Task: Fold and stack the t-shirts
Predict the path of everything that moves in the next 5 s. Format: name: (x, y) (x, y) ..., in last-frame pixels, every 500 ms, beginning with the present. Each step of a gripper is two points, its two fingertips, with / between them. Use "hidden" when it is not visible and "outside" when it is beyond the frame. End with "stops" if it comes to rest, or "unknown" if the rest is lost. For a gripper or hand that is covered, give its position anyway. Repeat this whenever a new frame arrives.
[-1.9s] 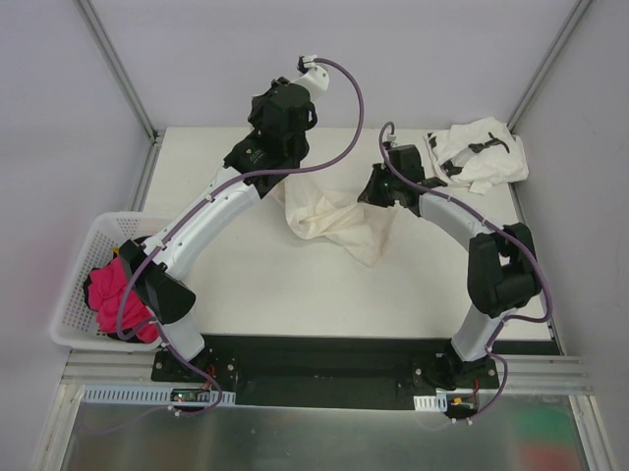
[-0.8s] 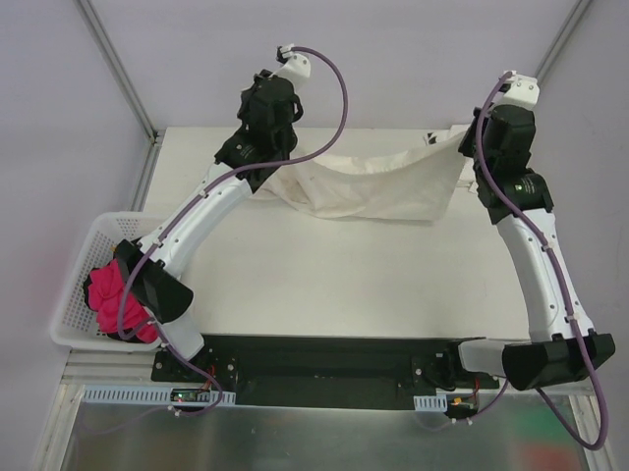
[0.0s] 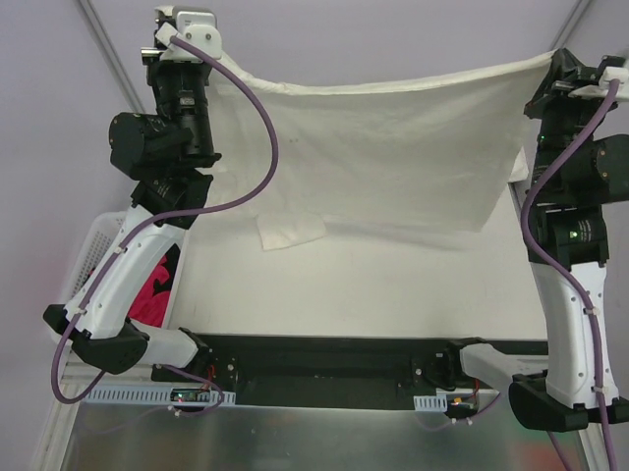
plain cream t-shirt: (366, 150) (358, 148) (353, 148) (359, 152) (332, 182) (244, 264) (253, 238) (267, 208) (299, 173) (308, 164) (300, 156)
robot's left gripper: (160, 10)/(162, 10) outside outside outside outside outside outside outside outside (270, 28)/(271, 29) (259, 2)/(260, 3)
robot's right gripper: (563, 50)/(563, 50) (564, 44)/(564, 44) (594, 43)/(594, 43) outside outside outside outside (537, 21)/(550, 21) (421, 139)/(436, 141) (367, 211)/(380, 212) (329, 225)/(340, 226)

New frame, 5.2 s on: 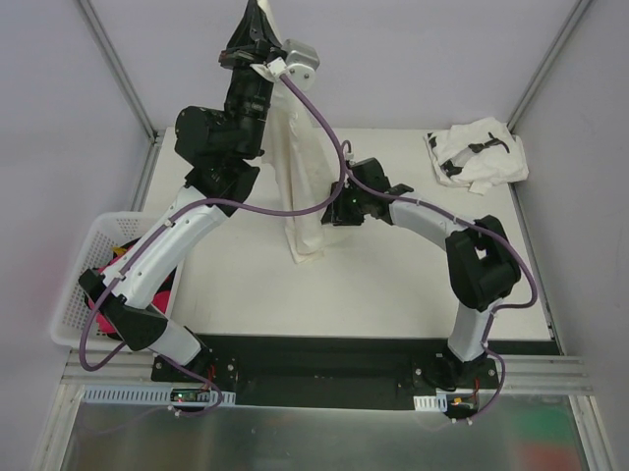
plain cream t-shirt: (297, 152) (288, 162) (282, 167) (284, 169) (286, 170) (287, 173) (289, 179) (284, 180) (278, 187) (278, 192) (277, 196)
robot's left gripper: outside (260, 0)/(261, 1) outside/(261, 1) (260, 2)/(262, 3) (261, 4)/(263, 5) (262, 9)/(264, 10) (263, 11)/(264, 12) (262, 19)/(263, 20) (260, 33)/(262, 34) (261, 54)/(262, 54) (254, 54)/(256, 55)
robot's right gripper: (323, 222)/(334, 223) (298, 219)/(310, 220) (298, 245)/(310, 245) (296, 254)/(308, 253) (312, 238)/(324, 238) (314, 233)/(326, 235) (323, 209)/(334, 212) (302, 238)/(313, 239) (281, 255)/(292, 255) (286, 250)/(297, 251) (292, 247)/(304, 248)

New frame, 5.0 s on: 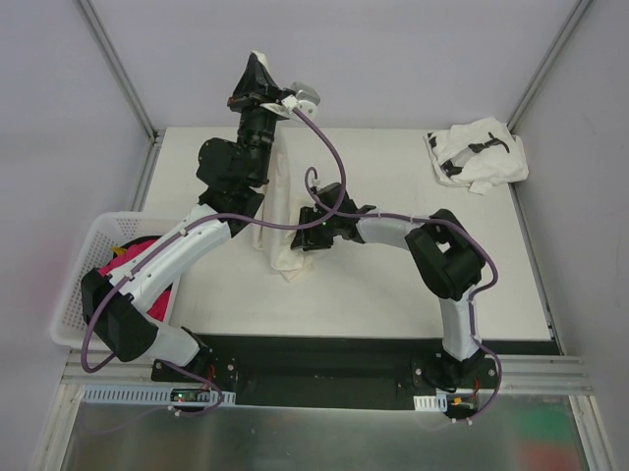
plain cream t-shirt: (277, 196) (276, 196) (276, 196) (276, 196) (276, 196) (278, 196) (306, 174) (334, 152) (352, 131) (349, 129) (331, 137)
robot's left gripper: (254, 54)/(256, 55) (252, 55)/(254, 55) (251, 54)/(253, 55) (252, 55)/(253, 55) (252, 55)/(253, 55) (250, 54)/(252, 55) (249, 63)/(250, 64) (213, 18)/(215, 18) outside outside outside
robot's right gripper: (293, 247)/(304, 248) (288, 239)/(299, 240) (285, 244)/(295, 244) (285, 245)/(292, 246) (289, 247)/(290, 247) (302, 240)/(302, 240) (369, 151)/(369, 151) (461, 44)/(461, 44) outside outside outside

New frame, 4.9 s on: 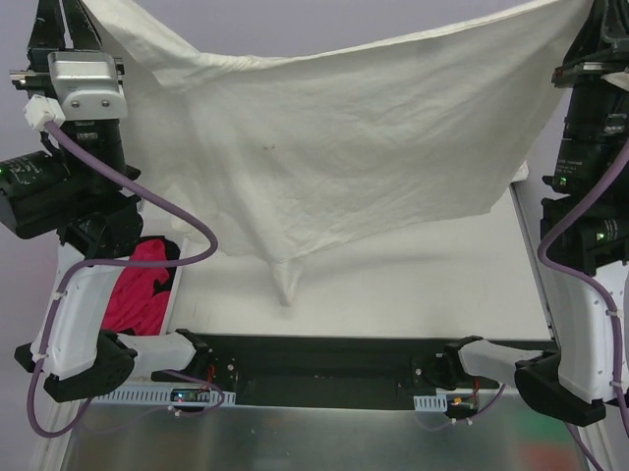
plain cream t-shirt: (332, 132) (327, 156) (316, 195) (314, 232) (333, 220) (339, 229) (330, 250) stops
robot's left gripper: outside outside outside outside outside (198, 104)/(230, 111) (195, 76)/(233, 80) (234, 140)/(268, 149) (258, 156)/(288, 166) (260, 168)/(289, 178) (256, 171)/(285, 180)
robot's right gripper: outside outside outside outside (540, 2)/(540, 2) (417, 125)/(449, 120) (428, 109)/(465, 111) (362, 164)/(393, 162) (352, 177)/(378, 177) (358, 179)/(383, 181) (357, 180)/(381, 182)

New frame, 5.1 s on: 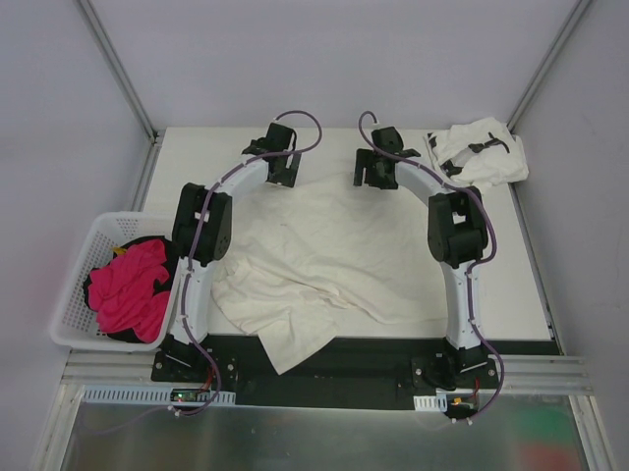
robot's left gripper: (254, 174)/(284, 182) (249, 167)/(269, 168) (254, 179)/(271, 177) (262, 169)/(276, 166) (259, 168)/(274, 165) (260, 173)/(272, 169) (261, 174)/(267, 172) (260, 174)/(268, 171) (263, 166)/(272, 163) (269, 164)/(275, 162) (271, 165)/(278, 163)
robot's right gripper: (358, 185)/(382, 187) (363, 187)/(383, 190) (362, 186)/(381, 189) (363, 186)/(381, 189) (364, 185)/(381, 189) (365, 185)/(382, 189) (368, 185)/(384, 190) (377, 188)/(393, 193) (380, 187)/(395, 193) (380, 178)/(394, 185) (385, 167)/(397, 176)

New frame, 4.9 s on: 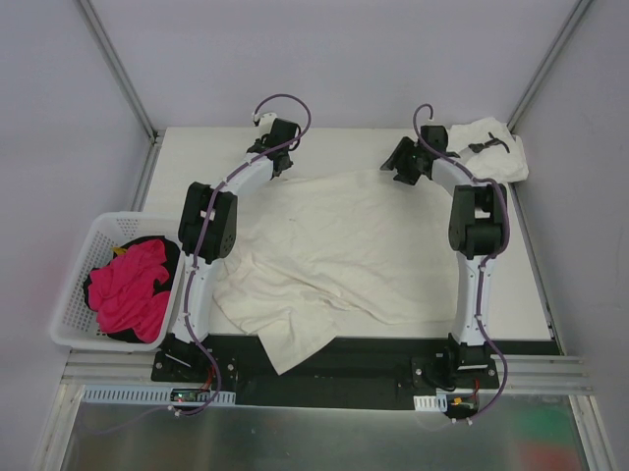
robot's left gripper: (271, 165)/(278, 163) (271, 165)/(278, 163) (269, 160)/(279, 158) (270, 156)/(283, 154) (264, 160)/(277, 157) (274, 164)/(282, 162) (285, 148)/(285, 148) (283, 144)/(310, 140) (264, 168)/(293, 164) (269, 186)/(299, 186) (279, 185)/(306, 196)
robot's right gripper: (384, 169)/(396, 178) (393, 147)/(403, 158) (394, 152)/(406, 165) (404, 148)/(417, 161) (403, 159)/(415, 172) (404, 155)/(415, 167) (405, 155)/(416, 167) (411, 153)/(422, 164) (408, 164)/(419, 174) (409, 160)/(425, 171) (409, 165)/(426, 177)

